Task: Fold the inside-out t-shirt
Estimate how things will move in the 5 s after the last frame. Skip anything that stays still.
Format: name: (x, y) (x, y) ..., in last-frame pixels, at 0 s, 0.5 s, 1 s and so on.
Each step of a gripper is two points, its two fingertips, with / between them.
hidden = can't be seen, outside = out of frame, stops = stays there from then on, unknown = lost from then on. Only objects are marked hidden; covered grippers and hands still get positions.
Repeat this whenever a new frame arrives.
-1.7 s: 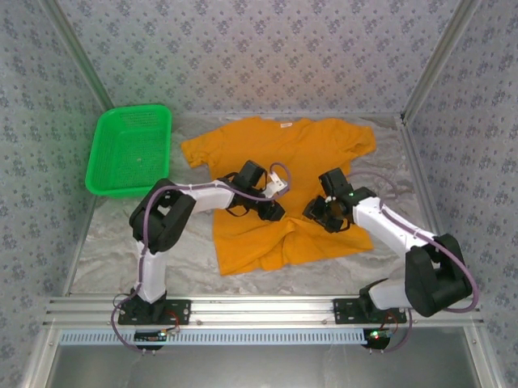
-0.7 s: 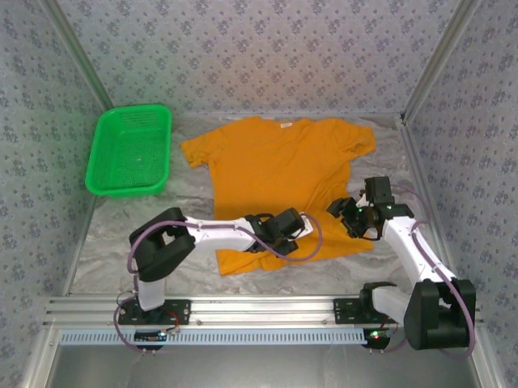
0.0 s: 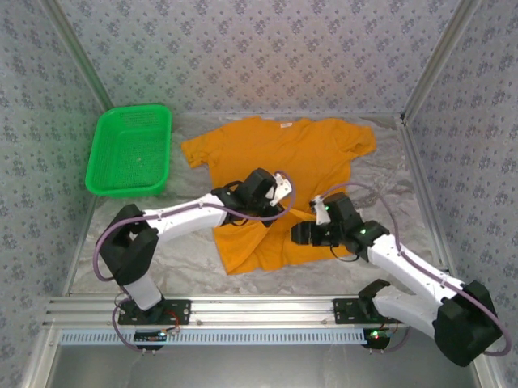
orange t-shirt: (281, 185) (279, 183) (270, 175) (263, 179) (271, 203) (274, 205) (275, 188) (274, 188) (274, 199) (275, 202) (277, 209)
robot's left gripper: (281, 209)/(281, 209) (274, 193)/(274, 193) (260, 165)/(260, 165) (219, 142)/(219, 142) (249, 177)/(257, 178) (285, 166)/(293, 171) (264, 160)/(264, 160) (224, 192)/(225, 192) (248, 194)/(256, 199) (239, 200)/(239, 200) (234, 176)/(234, 176)
robot's right gripper: (292, 235)/(305, 235) (280, 235)/(295, 228) (294, 220)/(294, 220) (335, 179)/(336, 179) (317, 201)/(329, 196) (312, 196)/(320, 192) (315, 174)/(315, 174) (307, 212)/(310, 209) (277, 219)/(280, 207) (282, 202)/(283, 201) (328, 175)/(328, 175)

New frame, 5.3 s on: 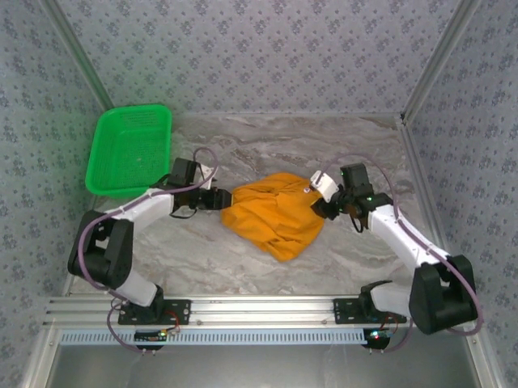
orange t-shirt: (276, 213) (276, 213) (272, 189) (269, 199) (270, 202) (267, 189) (261, 209) (260, 212) (260, 210) (262, 202) (264, 203)
robot's left gripper: (226, 202)/(233, 201) (250, 189)/(262, 191) (251, 161)/(251, 161) (225, 210)/(233, 207) (250, 193)/(260, 193) (242, 189)/(243, 189) (223, 209)/(230, 208) (243, 182)/(254, 183) (237, 186)/(237, 186) (224, 210)/(232, 208) (233, 195)/(243, 196)
robot's right gripper: (312, 205)/(319, 197) (282, 206)/(288, 188) (286, 166)/(286, 165) (291, 233)/(291, 223) (278, 210)/(281, 193) (284, 187)/(284, 186) (298, 218)/(301, 211) (269, 201)/(271, 187) (281, 185)/(281, 185) (297, 219)/(299, 209) (257, 218)/(258, 202)

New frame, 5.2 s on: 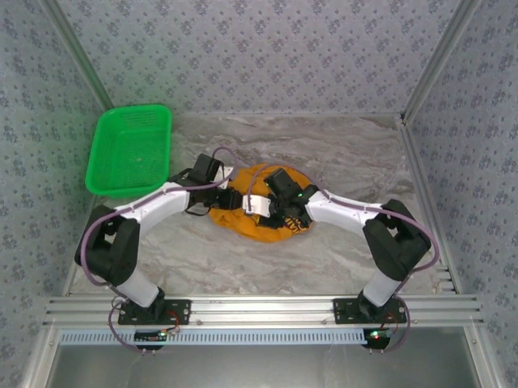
robot's left gripper: (235, 202)/(241, 202) (232, 183)/(232, 183) (223, 218)/(225, 218) (229, 222)/(241, 226) (224, 223)/(237, 226) (229, 228)/(242, 232) (226, 224)/(226, 224) (235, 221)/(235, 221) (228, 215)/(228, 215) (238, 200)/(238, 200) (239, 202)/(239, 202)
robot's right gripper: (259, 220)/(259, 214) (280, 196)/(280, 196) (312, 202)/(316, 196) (277, 210)/(288, 202) (279, 222)/(292, 221) (279, 220)/(293, 221) (281, 221)/(294, 222) (265, 227)/(283, 221) (285, 193)/(303, 189) (296, 204)/(316, 205) (280, 217)/(299, 222)

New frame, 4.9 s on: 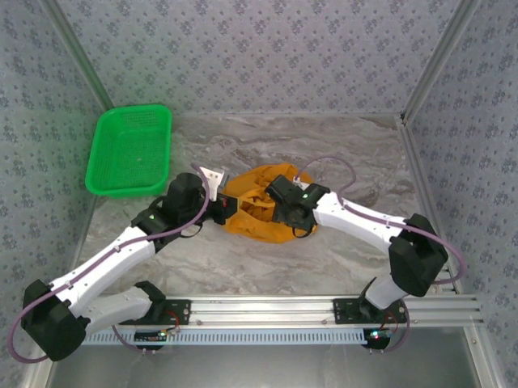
orange t-shirt: (268, 204) (268, 204) (268, 204) (268, 195) (273, 161) (301, 159) (326, 133) (346, 124) (344, 176) (345, 181) (343, 192)
robot's left gripper: (239, 201)/(239, 201) (240, 202)/(240, 202) (241, 203)/(241, 203) (239, 186)/(239, 186) (225, 100)/(225, 100) (215, 96)/(215, 96) (221, 47)/(221, 47) (206, 51)/(213, 54) (257, 184)/(270, 194) (286, 167)/(294, 180) (303, 177)/(309, 191)
robot's right gripper: (281, 216)/(301, 221) (288, 211)/(303, 217) (290, 207)/(301, 215) (295, 192)/(295, 192) (326, 110)/(327, 110) (357, 105)/(357, 105) (338, 77)/(338, 77) (351, 56)/(352, 56) (324, 185)/(324, 185) (324, 256)/(324, 256) (324, 241)/(336, 252)

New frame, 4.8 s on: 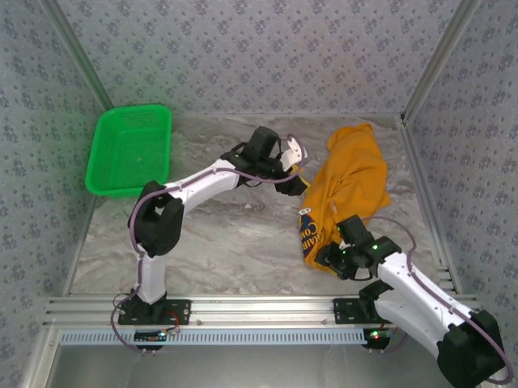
orange t-shirt: (342, 192) (343, 192) (343, 192) (339, 189) (335, 185) (331, 182) (331, 182) (331, 180) (315, 164) (256, 170) (268, 179)
robot's left gripper: (302, 172)/(308, 186) (324, 181)/(326, 199) (340, 191)/(338, 210) (336, 201)/(333, 211) (320, 186)/(320, 186) (308, 175)/(308, 175) (303, 176)/(303, 176) (301, 172)/(301, 172) (266, 132)/(266, 132) (202, 110)/(202, 110) (218, 95)/(218, 95)
robot's right gripper: (317, 262)/(328, 270) (342, 226)/(353, 241) (367, 218)/(376, 237) (365, 221)/(374, 240) (340, 222)/(353, 239) (313, 228)/(324, 247) (287, 229)/(295, 249) (274, 231)/(276, 240) (292, 185)/(293, 185) (314, 133)/(315, 133) (330, 96)/(331, 96)

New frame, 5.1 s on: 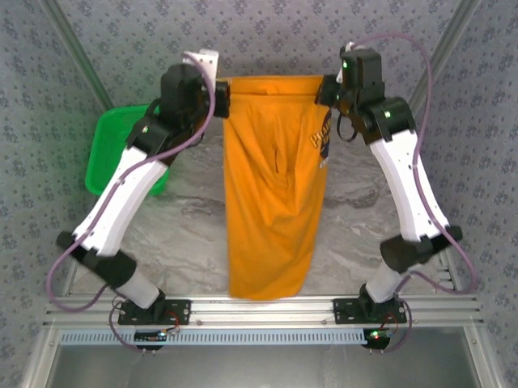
orange t-shirt: (274, 180) (274, 180) (274, 180) (274, 179) (274, 179) (276, 185) (277, 197) (277, 202) stops
robot's left gripper: (220, 82)/(221, 82) (221, 24)/(221, 24) (217, 196)/(228, 200) (214, 208)/(233, 211) (274, 187)/(290, 194) (271, 184)/(271, 184) (255, 220)/(258, 221) (256, 210)/(261, 212) (249, 213)/(255, 215) (264, 210)/(271, 218) (269, 211)/(269, 211)
robot's right gripper: (329, 84)/(330, 84) (345, 38)/(345, 38) (310, 208)/(316, 208) (303, 208)/(321, 208) (302, 193)/(313, 195) (303, 188)/(303, 188) (308, 210)/(314, 210) (280, 218)/(290, 215) (274, 221)/(285, 219) (289, 206)/(300, 204) (279, 225)/(288, 223)

